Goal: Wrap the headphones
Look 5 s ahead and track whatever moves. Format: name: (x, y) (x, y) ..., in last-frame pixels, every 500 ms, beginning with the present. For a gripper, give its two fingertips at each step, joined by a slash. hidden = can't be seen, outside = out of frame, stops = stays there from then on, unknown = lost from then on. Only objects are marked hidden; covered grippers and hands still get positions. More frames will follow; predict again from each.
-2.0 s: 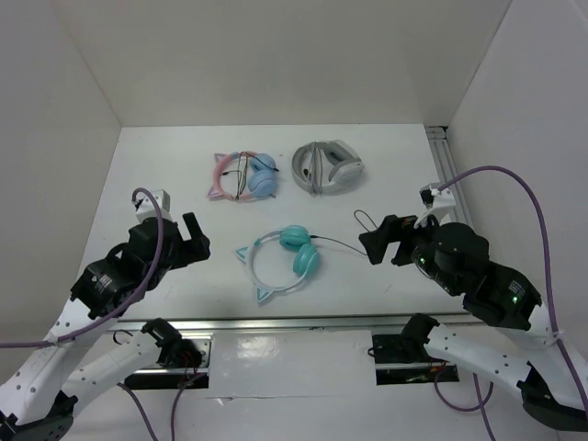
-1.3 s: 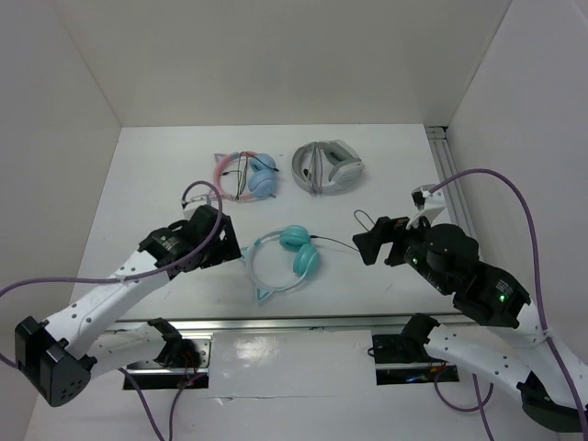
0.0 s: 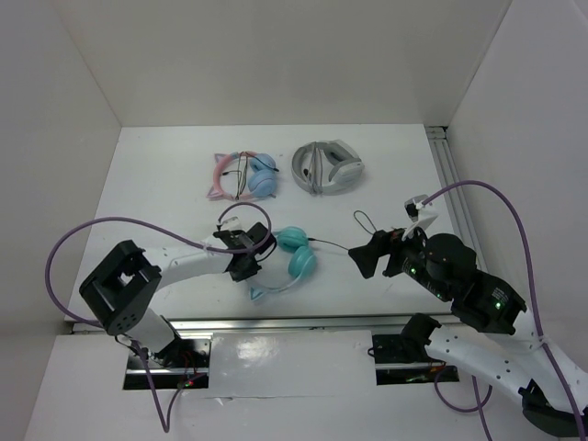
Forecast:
teal cat-ear headphones with black cable: (277, 262) (261, 255) (217, 219) (208, 219) (195, 209) (194, 208) (195, 211) (259, 262) (271, 293) (267, 297) (262, 299)
robot's left gripper: (246, 275)/(248, 274) (226, 266)/(227, 265) (168, 223)/(168, 223) (160, 225)/(160, 225) (147, 217)/(147, 217) (146, 216)/(146, 216) (142, 215)/(142, 215) (216, 236)/(216, 236) (253, 260)/(253, 260) (246, 261)/(246, 261) (242, 262)/(242, 262)
robot's right gripper: (349, 249)/(378, 240) (337, 262)/(357, 247) (312, 244)/(332, 227) (288, 258)/(305, 239) (284, 266)/(298, 251) (295, 258)/(295, 258) (307, 261)/(307, 261) (317, 227)/(317, 227) (308, 243)/(308, 243) (306, 246)/(306, 246) (283, 267)/(290, 260)

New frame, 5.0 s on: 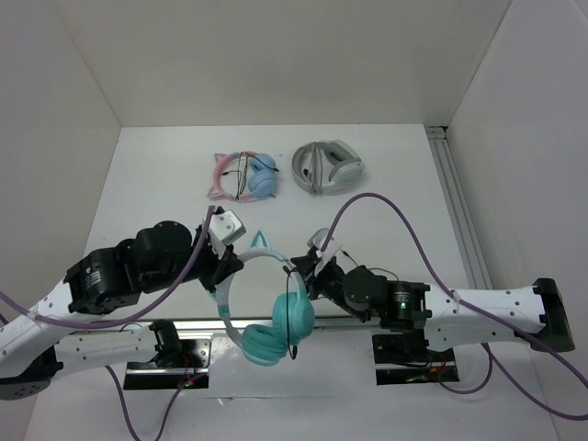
teal cat-ear headphones with black cable: (263, 301) (258, 282) (242, 238) (239, 206) (239, 213) (255, 234) (260, 258) (261, 280) (258, 288) (259, 284) (262, 265)
robot's left gripper: (242, 262)/(242, 262) (230, 247)/(230, 247) (203, 223)/(203, 223) (195, 208)/(195, 208) (191, 218)/(192, 218) (214, 233)/(214, 233) (215, 243)/(216, 243) (230, 258)/(230, 259) (228, 263)/(229, 263) (224, 255)/(224, 255) (230, 240)/(230, 240)
robot's right gripper: (283, 267)/(290, 260) (275, 277)/(282, 268) (266, 292)/(268, 289) (262, 322)/(262, 322) (245, 328)/(245, 328) (250, 289)/(250, 289) (277, 269)/(277, 269) (296, 241)/(298, 239) (310, 219)/(312, 217) (297, 229)/(300, 226) (275, 242)/(277, 239)

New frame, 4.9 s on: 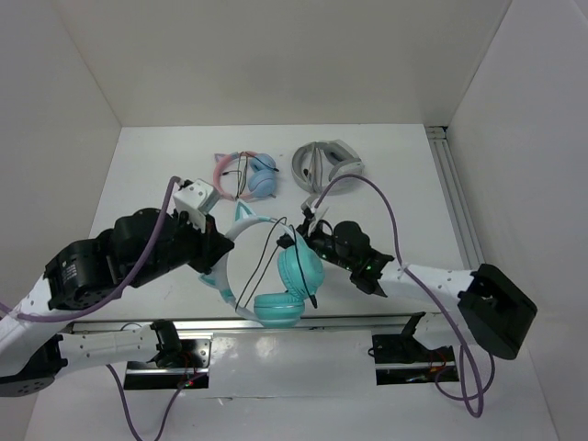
teal cat-ear headphones with black cable: (264, 269) (254, 244) (260, 237) (261, 234) (260, 233) (232, 212) (227, 205) (236, 225) (260, 282) (260, 307) (261, 313)
robot's left gripper: (232, 242)/(232, 242) (215, 225)/(215, 225) (218, 221)/(219, 221) (219, 219)/(219, 220) (218, 219)/(218, 219) (188, 213)/(189, 213) (180, 216)/(180, 216) (194, 226)/(194, 226) (229, 262)/(229, 262) (235, 280)/(236, 280) (243, 282)/(243, 283)
robot's right gripper: (277, 241)/(279, 238) (269, 253)/(271, 251) (266, 259)/(270, 254) (265, 263)/(268, 259) (265, 261)/(265, 261) (261, 289)/(261, 289) (247, 340)/(247, 340) (248, 331)/(248, 331) (273, 296)/(273, 296) (295, 288)/(295, 288) (307, 285)/(308, 283)

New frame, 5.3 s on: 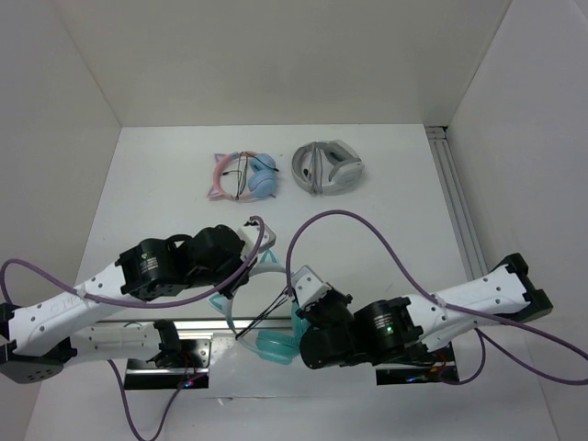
teal cat-ear headphones with black cable: (263, 311) (264, 317) (260, 316) (260, 304) (254, 254) (221, 219) (174, 223) (151, 241) (152, 244) stops
robot's left gripper: (246, 280)/(247, 280) (250, 282)/(250, 282) (237, 280)/(237, 280) (236, 275)/(237, 275) (220, 235)/(220, 235) (186, 214)/(186, 214) (136, 253)/(136, 253) (127, 277)/(127, 277) (129, 285)/(141, 262) (121, 273)/(135, 243) (152, 252)/(179, 239)
robot's right gripper: (311, 280)/(314, 277) (307, 271)/(313, 265) (307, 265)/(323, 250) (317, 254)/(351, 233) (308, 255)/(343, 235) (302, 265)/(334, 243) (291, 273)/(322, 250) (289, 279)/(318, 255) (289, 282)/(318, 258) (286, 282)/(315, 259) (298, 265)/(331, 248)

